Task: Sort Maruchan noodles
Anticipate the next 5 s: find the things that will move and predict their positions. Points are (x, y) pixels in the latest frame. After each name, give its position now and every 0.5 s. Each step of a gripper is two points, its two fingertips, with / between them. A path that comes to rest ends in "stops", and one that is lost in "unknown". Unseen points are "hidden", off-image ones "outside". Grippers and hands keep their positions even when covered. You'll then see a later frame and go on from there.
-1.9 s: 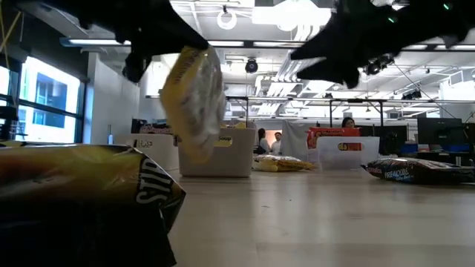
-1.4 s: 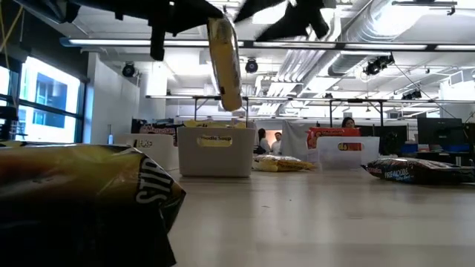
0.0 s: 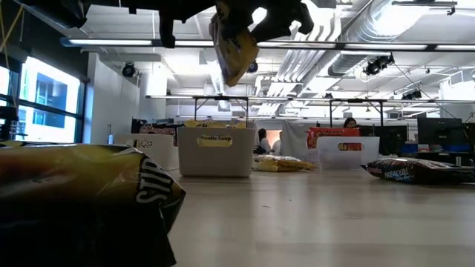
yellow Maruchan noodle packet: (234, 45) (232, 42) (220, 47) (231, 73) (242, 99) (254, 125) (246, 138) (244, 143) (242, 146) (241, 146) (236, 145)
white plastic bin: (216, 152) (216, 152) (216, 152) (225, 152) (235, 152) (244, 152) (241, 152) (241, 152) (240, 152) (240, 152) (235, 152)
robot's left gripper: outside outside (186, 9)/outside (164, 33)/(162, 20) stops
robot's right gripper: (226, 38)/(245, 43) (233, 38)/(242, 39) (227, 47)/(231, 46) (246, 98)/(247, 98) (256, 106)/(255, 106) (260, 121)/(257, 120) (250, 130)/(245, 125) (242, 121)/(239, 113) (279, 117)/(278, 116) (292, 149)/(292, 149) (272, 147)/(272, 147)

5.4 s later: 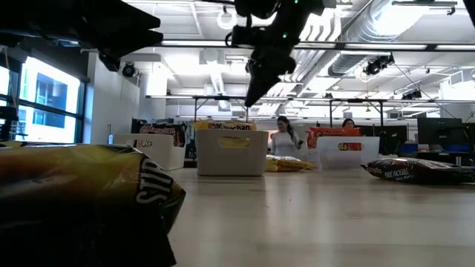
black Fire Noodle packet: (421, 171) (421, 171) (421, 171) (421, 171) (421, 171) (421, 171) (421, 171) (398, 171) (377, 174) (363, 175) (349, 175)
robot's left gripper: (163, 36)/(160, 24) (163, 36)/(160, 24) (163, 36)/(160, 24) (163, 36)/(160, 24) (159, 35)/(156, 23) (160, 37)/(156, 24) (159, 36)/(154, 21) (158, 35)/(154, 21) (158, 35)/(154, 21) (158, 36)/(154, 21) (156, 48)/(152, 34)
robot's right gripper: (247, 106)/(247, 106) (252, 134)/(252, 134) (254, 136)/(254, 136) (240, 118)/(240, 118) (249, 60)/(249, 60) (338, 87)/(338, 87) (397, 136)/(402, 135) (382, 166)/(382, 165) (343, 135)/(343, 137) (356, 162)/(365, 166) (334, 164)/(340, 171)

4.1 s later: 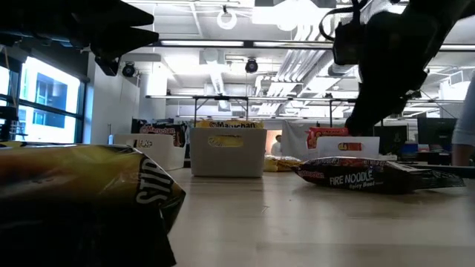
black Fire Noodle packet: (373, 175) (360, 175) (347, 175) (341, 175) (342, 176) (341, 176) (328, 176) (313, 177) (307, 178) (294, 177) (278, 177)
robot's left gripper: (158, 35)/(154, 21) (158, 36)/(154, 21) (154, 59)/(150, 44) (179, 104)/(176, 87) (198, 112)/(196, 92) (201, 133)/(206, 113) (209, 136)/(215, 114) (205, 146)/(212, 125) (209, 178)/(218, 159) (217, 173)/(225, 153) (222, 179)/(233, 160)
robot's right gripper: (348, 131)/(349, 134) (348, 164)/(357, 170) (332, 163)/(336, 167) (319, 134)/(319, 136) (347, 156)/(347, 164) (343, 157)/(342, 166) (332, 167)/(331, 173) (294, 151)/(293, 155) (296, 147)/(296, 149) (318, 180)/(321, 187) (306, 171)/(306, 173)

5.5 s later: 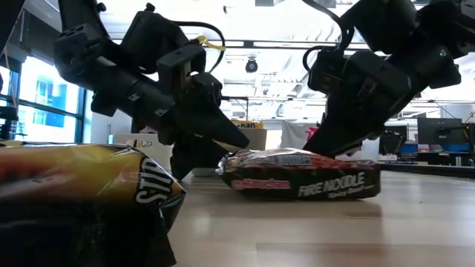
black Fire Noodle packet: (300, 175) (312, 178) (291, 164) (272, 163) (276, 156) (272, 150) (248, 137) (230, 131) (212, 117) (193, 102) (174, 86)
robot's left gripper: (238, 172)/(243, 153) (232, 169)/(232, 169) (242, 126)/(242, 126) (233, 128)/(233, 128) (237, 119)/(237, 119) (238, 118)/(238, 118) (242, 103)/(242, 103) (203, 34)/(198, 18) (190, 54)/(176, 25) (183, 62)/(169, 30) (184, 79)/(168, 55)
robot's right gripper: (297, 162)/(297, 163) (299, 148)/(297, 155) (316, 136)/(311, 164) (320, 98)/(311, 132) (346, 108)/(344, 142) (290, 118)/(289, 156) (270, 115)/(271, 132) (250, 94)/(249, 105) (196, 72)/(197, 78) (190, 65)/(191, 70) (189, 64)/(190, 69)

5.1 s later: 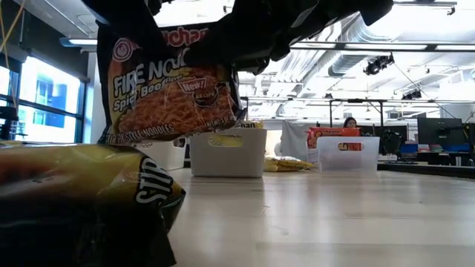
black Fire Noodle packet: (171, 83) (170, 81) (144, 74) (146, 88) (157, 110) (159, 127) (159, 128) (158, 130) (158, 132) (156, 135) (154, 139)
robot's left gripper: (182, 78)/(168, 55) (172, 72)/(166, 64) (145, 65)/(138, 61) (149, 78)/(146, 78) (155, 106)/(153, 106) (158, 119)/(156, 119) (158, 122)/(156, 123) (158, 124)/(156, 125) (160, 121)/(158, 123) (156, 124)/(155, 125) (154, 126)/(152, 128)
robot's right gripper: (188, 62)/(189, 67) (185, 60)/(190, 66) (190, 64)/(196, 71) (204, 80)/(204, 80) (206, 88)/(206, 88) (207, 96)/(207, 96) stops

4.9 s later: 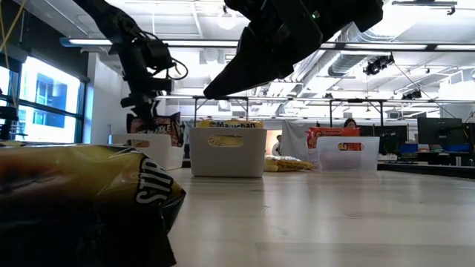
robot's left gripper: (154, 126)/(152, 128) (159, 123)/(157, 126) (161, 124)/(159, 125) (159, 121)/(158, 123) (172, 91)/(172, 91) (173, 87)/(173, 87) (170, 88)/(170, 88) (162, 74)/(162, 74) (152, 65)/(152, 65) stops
robot's right gripper: (206, 95)/(206, 95) (207, 99)/(207, 99) (216, 116)/(216, 116) (215, 116)/(215, 116) (217, 100)/(217, 100) (230, 110)/(230, 110) (254, 119)/(254, 119) outside outside outside outside

